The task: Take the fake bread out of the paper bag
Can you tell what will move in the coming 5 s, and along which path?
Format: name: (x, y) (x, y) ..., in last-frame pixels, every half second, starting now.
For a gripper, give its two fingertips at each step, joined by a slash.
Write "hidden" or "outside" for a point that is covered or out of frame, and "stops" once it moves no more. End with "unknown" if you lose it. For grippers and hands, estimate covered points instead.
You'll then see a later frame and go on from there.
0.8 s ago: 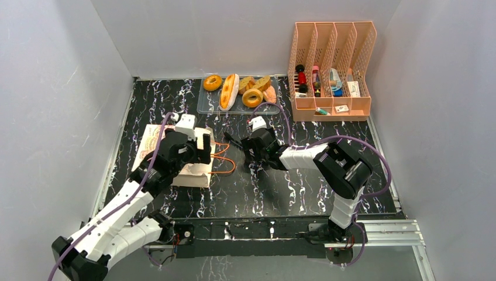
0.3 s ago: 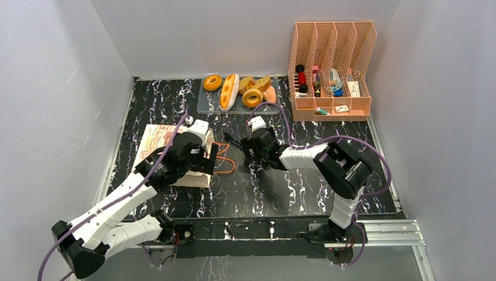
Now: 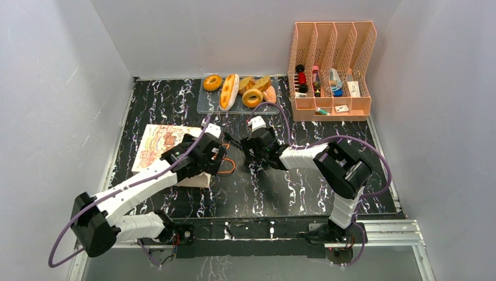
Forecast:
paper bag with orange handles: (174, 155) (174, 154) (174, 152) (183, 142) (193, 131) (200, 128) (203, 135) (200, 137) (197, 139) (193, 141) (191, 142)
robot's left gripper: (188, 156)/(210, 164) (183, 152)/(202, 160) (189, 147)/(189, 147) (174, 122)/(174, 122) (175, 119)/(175, 119) (195, 126)/(195, 126) (190, 137)/(194, 134) (175, 140)/(193, 130) (159, 140)/(180, 127) (144, 127)/(166, 114) (122, 74)/(151, 61)
robot's right gripper: (248, 152)/(264, 145) (248, 152)/(264, 145) (250, 154)/(266, 147) (253, 155)/(269, 148) (253, 142)/(271, 136) (246, 137)/(263, 132) (230, 133)/(247, 126) (216, 135)/(232, 126) (216, 137)/(233, 128) (221, 130)/(239, 122) (236, 115)/(257, 110)

